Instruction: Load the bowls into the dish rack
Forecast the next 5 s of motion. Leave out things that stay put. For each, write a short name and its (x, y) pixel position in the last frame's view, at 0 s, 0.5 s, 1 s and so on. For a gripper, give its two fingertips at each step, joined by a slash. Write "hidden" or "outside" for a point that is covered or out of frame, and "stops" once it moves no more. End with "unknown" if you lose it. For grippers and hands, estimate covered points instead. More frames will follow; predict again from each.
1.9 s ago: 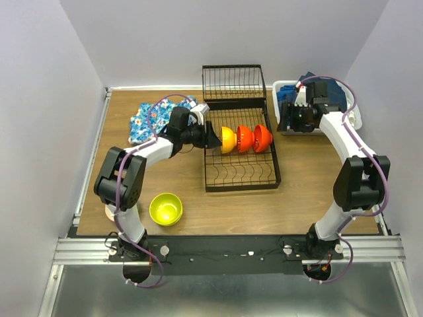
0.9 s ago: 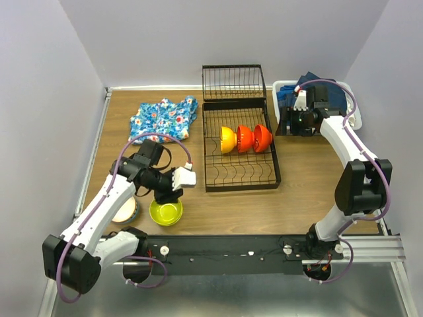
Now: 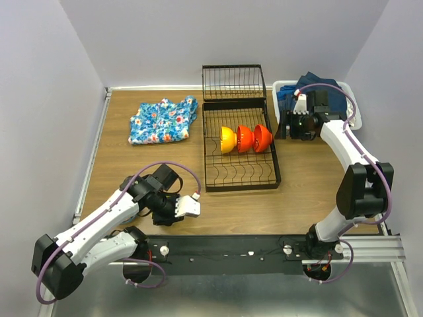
lime green bowl: hidden (170, 200) (204, 171) (248, 148) (266, 148) (271, 157) (274, 161) (274, 162) (274, 161) (269, 164) (270, 165)
robot's left gripper: (171, 220)/(171, 226) (170, 217)/(170, 217) (196, 185)/(196, 185) (251, 152)/(251, 152) (268, 144)/(268, 144) (272, 155)/(272, 155) (272, 158)/(272, 158) (272, 158)/(272, 158) (271, 155)/(271, 155) (267, 159)/(267, 159) (269, 158)/(269, 158)
robot's right gripper: (275, 137)/(291, 137) (275, 137)/(291, 137) (276, 136)/(292, 137) (289, 132)/(307, 136) (291, 136)/(309, 138) (294, 136)/(312, 138) (293, 137)/(311, 139) (292, 140)/(310, 141) (292, 140)/(309, 142) stops

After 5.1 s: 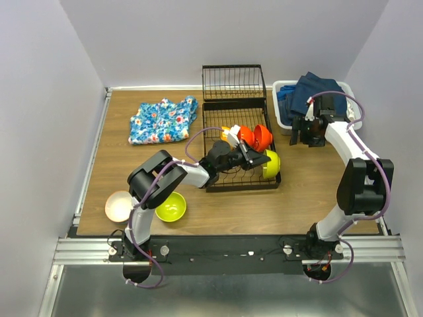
lime green bowl: (171, 207) (171, 207) (171, 207) (171, 207) (171, 207) (171, 207) (171, 207) (171, 206) (172, 203) (181, 188) (222, 143)
robot's left gripper: (270, 158)/(270, 158) (269, 157)/(269, 157) (265, 163)/(268, 160) (256, 160)/(262, 155) (230, 152)/(237, 154) (183, 192)/(184, 206) (164, 215)/(162, 227) (164, 216)/(163, 224) (169, 219)/(167, 224) (171, 205)/(171, 205) (228, 153)/(228, 153)
robot's right gripper: (291, 144)/(309, 146) (290, 145)/(308, 146) (290, 145)/(307, 146) (290, 145)/(307, 146) (290, 140)/(308, 142) (281, 129)/(299, 127) (279, 125)/(296, 122) (280, 123)/(298, 120) (282, 122)/(301, 119) (283, 129)/(302, 126) (282, 127)/(301, 127)

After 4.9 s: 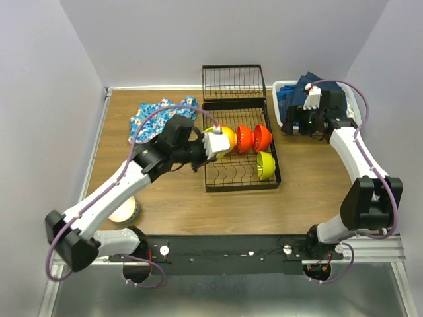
lime green bowl: (214, 143) (251, 143) (253, 150) (252, 160) (253, 163) (249, 166) stops
robot's left gripper: (217, 160)/(217, 160) (254, 147)/(254, 147) (251, 149)/(251, 149) (252, 156)/(252, 156) (252, 159)/(252, 159) (251, 160)/(253, 158) (240, 157)/(245, 156) (230, 155)/(237, 157) (156, 156)/(162, 165) (134, 197)/(140, 203) (134, 208)/(140, 211)
robot's right gripper: (282, 129)/(301, 127) (282, 126)/(301, 128) (282, 130)/(301, 134) (282, 133)/(301, 135) (282, 134)/(301, 137) (282, 134)/(301, 137) (280, 132)/(299, 135) (278, 129)/(296, 132) (278, 125)/(295, 127) (275, 122)/(292, 125) (275, 119)/(291, 122)

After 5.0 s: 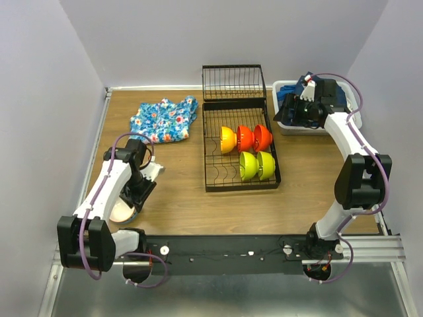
white striped bowl: (121, 207) (121, 207) (121, 207) (126, 198) (134, 179) (153, 166) (154, 168) (154, 168) (203, 133) (220, 151) (226, 164)
blue bowl: (124, 209) (124, 209) (126, 208) (129, 203) stops
robot's left gripper: (134, 208)/(140, 211) (132, 209)/(137, 212) (135, 210)/(136, 211) (136, 199)/(136, 199) (141, 182)/(141, 182) (160, 171)/(160, 171) (162, 173)/(163, 174) (163, 175)/(163, 175) (198, 144)/(198, 144) (222, 157)/(222, 157) (225, 170)/(225, 170)
robot's right gripper: (275, 119)/(291, 122) (274, 119)/(291, 123) (274, 121)/(291, 124) (274, 120)/(291, 124) (274, 120)/(291, 124) (275, 119)/(292, 122) (276, 118)/(293, 121) (276, 118)/(294, 121) (279, 119)/(297, 121) (283, 133)/(302, 133) (284, 134)/(304, 134)

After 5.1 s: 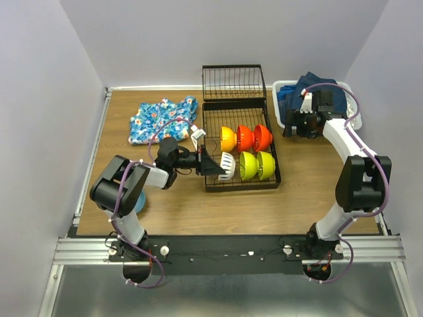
robot's left gripper: (226, 170)/(226, 170) (231, 166)/(231, 166) (233, 164)/(233, 164) (232, 163)/(232, 163) (232, 166)/(232, 166) (231, 171)/(232, 172) (227, 172)/(234, 179) (209, 159)/(218, 169) (148, 118)/(171, 132) (144, 190)/(151, 206) (142, 212)/(146, 223)

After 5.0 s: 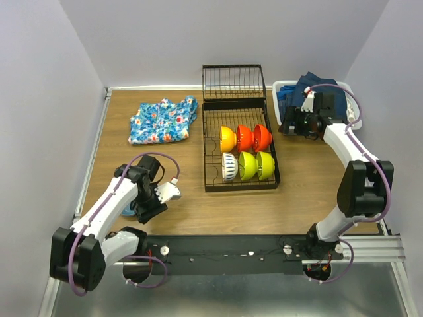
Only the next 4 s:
blue bowl: (130, 201) (130, 199) (138, 180) (195, 151) (214, 158) (213, 166) stops
robot's left gripper: (142, 212)/(146, 223) (141, 208)/(145, 216) (153, 182)/(153, 182) (205, 161)/(205, 161) (213, 160)/(213, 160) (212, 164)/(212, 164) (206, 171)/(209, 171) (185, 168)/(195, 174) (130, 131)/(151, 133)
robot's right gripper: (280, 130)/(298, 131) (280, 131)/(299, 133) (280, 131)/(298, 133) (280, 129)/(299, 131) (282, 129)/(302, 130) (283, 131)/(302, 132) (283, 134)/(302, 135) (282, 133)/(301, 134) (295, 127)/(316, 129)

